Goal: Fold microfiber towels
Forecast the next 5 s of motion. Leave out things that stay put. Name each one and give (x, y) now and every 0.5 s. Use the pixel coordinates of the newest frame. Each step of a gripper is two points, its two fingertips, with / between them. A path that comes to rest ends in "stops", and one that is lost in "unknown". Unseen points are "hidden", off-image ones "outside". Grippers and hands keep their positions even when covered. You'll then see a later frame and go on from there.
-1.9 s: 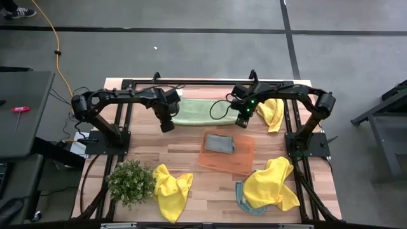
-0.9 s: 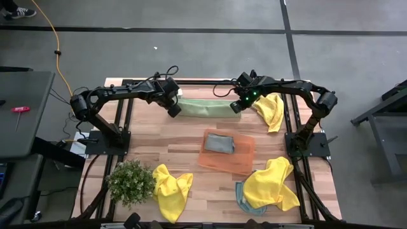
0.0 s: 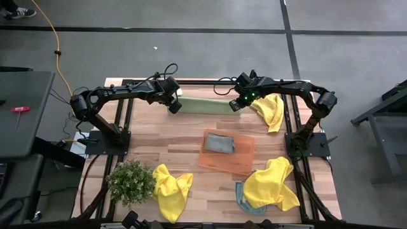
green microfiber towel: (205, 106) (204, 104) (203, 106) (203, 106) (203, 106) (203, 106) (203, 106) (203, 106) (204, 112) (205, 116) (205, 116)
robot's left gripper: (169, 98)/(169, 98) (168, 97)/(169, 97) (167, 93)/(169, 96) (176, 91)/(180, 96) (174, 101)/(178, 106) (177, 97)/(179, 100) (179, 97)/(179, 97) (180, 104)/(180, 104) (182, 114)/(182, 114) (181, 116)/(181, 116) (182, 112)/(182, 112)
robot's right gripper: (238, 106)/(238, 106) (237, 103)/(237, 103) (237, 102)/(241, 99) (234, 97)/(238, 93) (228, 103)/(231, 99) (227, 105)/(232, 102) (228, 106)/(229, 106) (231, 109)/(231, 109) (233, 115)/(233, 115) (234, 117)/(234, 117) (243, 111)/(244, 110)

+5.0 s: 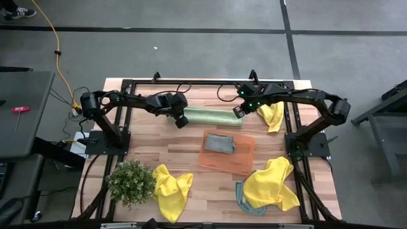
green microfiber towel: (205, 116) (205, 116) (205, 116) (206, 116) (206, 116) (208, 117) (212, 118) (215, 118) (217, 119) stops
robot's left gripper: (182, 112)/(182, 112) (181, 112)/(181, 112) (181, 112)/(181, 112) (181, 112)/(181, 112) (181, 112)/(181, 112) (183, 110)/(183, 110) (178, 96)/(178, 96) (175, 97)/(175, 97) (173, 100)/(173, 100) (176, 111)/(176, 111) (177, 114)/(177, 114)
robot's right gripper: (243, 111)/(244, 110) (246, 121)/(252, 118) (239, 119)/(245, 120) (236, 118)/(242, 120) (240, 119)/(243, 120) (244, 120)/(244, 120) (244, 120)/(245, 120) (251, 122)/(251, 122) (255, 121)/(255, 121) (251, 116)/(251, 116) (248, 117)/(248, 117)

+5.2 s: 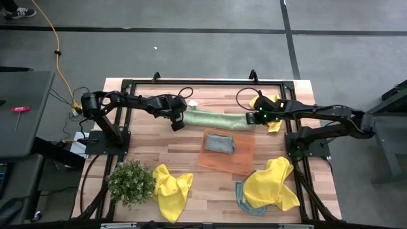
green microfiber towel: (219, 120) (220, 120) (221, 121) (221, 122) (222, 122) (222, 122) (226, 122) (233, 122) (230, 120) (227, 120) (219, 120)
robot's left gripper: (178, 114)/(178, 114) (178, 114)/(178, 114) (178, 114)/(178, 114) (178, 114)/(178, 114) (178, 113)/(178, 113) (178, 113)/(178, 113) (175, 101)/(175, 101) (171, 91)/(171, 91) (171, 95)/(171, 95) (178, 108)/(178, 108) (187, 115)/(187, 115)
robot's right gripper: (253, 120)/(253, 120) (254, 125)/(254, 125) (256, 127)/(263, 127) (252, 127)/(259, 129) (254, 128)/(259, 129) (258, 127)/(258, 127) (264, 125)/(264, 125) (268, 119)/(268, 119) (261, 109)/(261, 109) (250, 112)/(250, 112) (233, 113)/(233, 113)

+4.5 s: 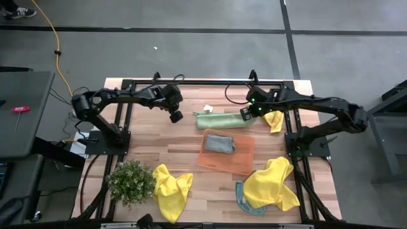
green microfiber towel: (227, 120) (219, 120) (211, 120) (203, 120) (203, 120) (203, 120) (203, 120) (203, 119) (204, 117) stops
robot's left gripper: (178, 108)/(178, 108) (187, 115)/(187, 115) (189, 115)/(189, 115) (189, 114)/(189, 114) (189, 109)/(189, 109) (179, 125)/(179, 125) (181, 129)/(181, 129) (186, 126)/(186, 126) (188, 125)/(188, 125) (188, 124)/(188, 124) (188, 122)/(188, 122)
robot's right gripper: (250, 112)/(250, 112) (233, 113)/(233, 113) (220, 115)/(220, 115) (207, 113)/(207, 113) (206, 114)/(206, 114) (206, 114)/(206, 114) (206, 113)/(206, 113) (205, 112)/(205, 112) (201, 111)/(201, 111) (193, 114)/(193, 114) (191, 110)/(193, 111)

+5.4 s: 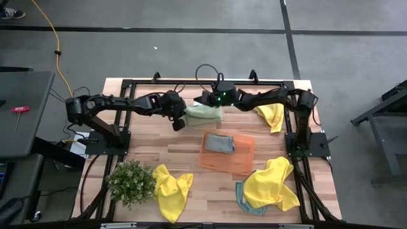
robot's left gripper: (185, 114)/(185, 114) (192, 116)/(192, 116) (202, 110)/(202, 110) (203, 119)/(203, 119) (201, 127)/(201, 127) (195, 112)/(195, 112) (195, 128)/(195, 128) (193, 122)/(193, 122) (190, 103)/(190, 103) (189, 110)/(189, 110) (189, 110)/(189, 110)
robot's right gripper: (194, 100)/(197, 101) (207, 104)/(211, 101) (229, 105)/(233, 100) (237, 111)/(241, 109) (238, 111)/(242, 109) (238, 110)/(242, 108) (239, 110)/(242, 108) (239, 109)/(242, 108) (237, 109)/(241, 110) (220, 113)/(225, 113) (218, 115)/(225, 115)

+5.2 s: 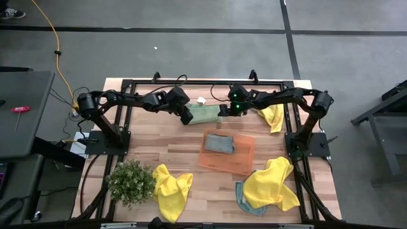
green microfiber towel: (203, 114) (204, 113) (203, 113) (203, 113) (206, 110) (221, 107) (210, 114) (195, 124) (194, 146) (211, 154) (218, 158)
robot's left gripper: (189, 111)/(189, 111) (189, 111)/(189, 111) (188, 109)/(188, 109) (189, 111)/(189, 111) (189, 95)/(189, 95) (184, 73)/(184, 73) (187, 73)/(187, 73) (185, 73)/(185, 73) (186, 75)/(186, 75) (187, 79)/(187, 79) (187, 80)/(187, 80)
robot's right gripper: (218, 115)/(226, 115) (218, 114)/(226, 116) (214, 112)/(222, 114) (212, 114)/(219, 116) (219, 109)/(220, 109) (228, 103)/(228, 103) (221, 108)/(221, 108) (200, 121)/(200, 121) (206, 142)/(206, 142) (226, 153)/(226, 153) (240, 161)/(240, 161)

